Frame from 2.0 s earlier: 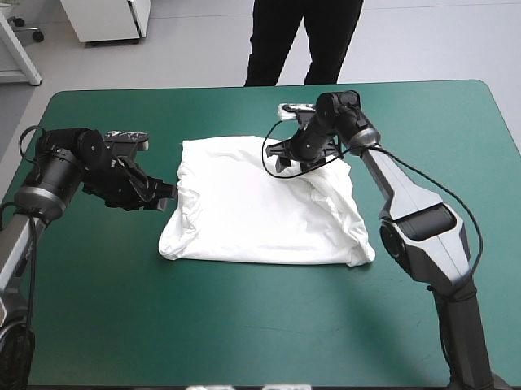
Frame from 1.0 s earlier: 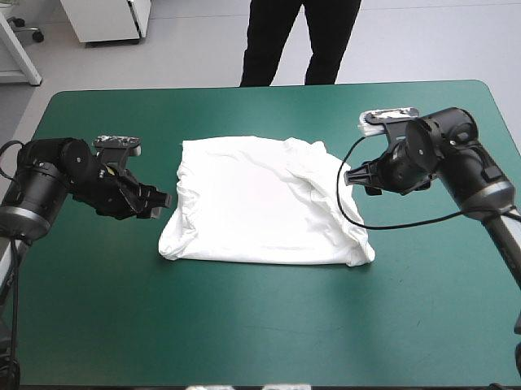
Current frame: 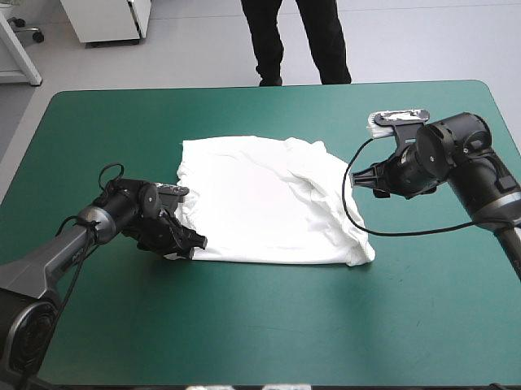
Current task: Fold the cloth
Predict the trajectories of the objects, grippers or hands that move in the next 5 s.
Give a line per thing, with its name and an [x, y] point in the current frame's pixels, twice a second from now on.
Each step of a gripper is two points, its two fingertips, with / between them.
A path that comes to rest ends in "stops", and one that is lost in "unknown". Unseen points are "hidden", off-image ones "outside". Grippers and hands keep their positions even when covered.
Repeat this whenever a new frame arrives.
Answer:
white cloth: [265, 204] [265, 204] [265, 204] [265, 198] [265, 184] [265, 169] [269, 164] [271, 161] stops
left gripper: [164, 253]/[186, 258] [175, 254]/[180, 256] [175, 254]/[180, 256] [176, 245]/[181, 247] [177, 221]/[182, 222] [179, 196]/[184, 198] [190, 168]/[195, 170] [197, 146]/[205, 149] [189, 143]/[208, 148] [198, 130]/[216, 135] [250, 150]/[255, 153]
right gripper: [380, 197]/[411, 196] [374, 206]/[405, 206] [360, 232]/[387, 231] [351, 238]/[372, 237] [348, 212]/[361, 212] [345, 186]/[350, 186] [347, 166]/[352, 166] [348, 150]/[356, 151] [343, 147]/[365, 148] [348, 129]/[371, 130] [349, 131]/[372, 132]

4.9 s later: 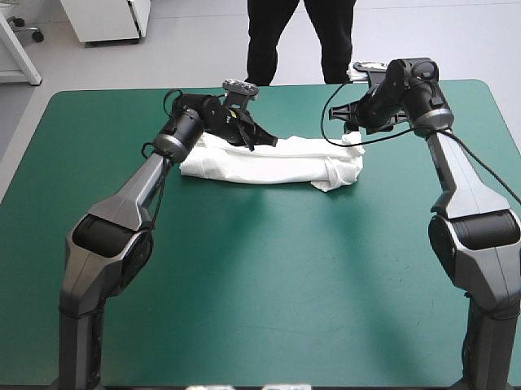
white cloth: [271, 161] [271, 161] [271, 161] [268, 160] [265, 158] [256, 152] [255, 151] [248, 151] [237, 151] [228, 154] [222, 156]
left gripper: [247, 145]/[252, 148] [261, 165]/[265, 167] [263, 168]/[267, 169] [264, 169]/[268, 170] [264, 169]/[268, 171] [264, 169]/[268, 171] [248, 164]/[252, 165] [193, 169]/[198, 172] [145, 207]/[148, 213] [119, 243]/[122, 249] [125, 241]/[128, 248]
right gripper: [349, 131]/[372, 132] [349, 132]/[372, 132] [347, 144]/[373, 150] [337, 148]/[354, 153] [326, 151]/[330, 153] [299, 123]/[303, 126] [298, 121]/[302, 124] [284, 123]/[288, 125] [258, 128]/[262, 131] [231, 136]/[240, 139] [235, 132]/[258, 134]

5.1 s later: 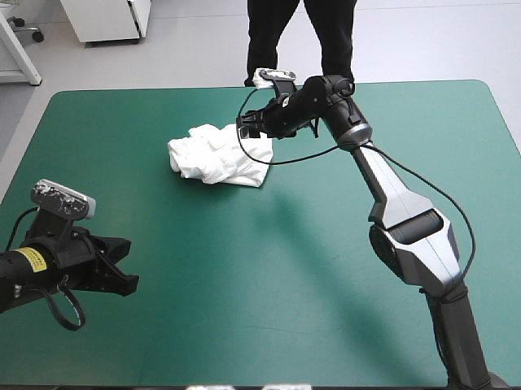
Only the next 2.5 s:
white cloth: [222, 156] [222, 156] [223, 157] [264, 151] [350, 171] [432, 190]
left gripper: [126, 241]/[129, 248] [128, 241]/[131, 248] [129, 241]/[131, 248] [137, 245]/[139, 251] stops
right gripper: [243, 135]/[269, 136] [256, 157]/[279, 159] [255, 161]/[259, 164] [296, 147]/[301, 148] [386, 178]/[391, 178] [471, 206]/[476, 207]

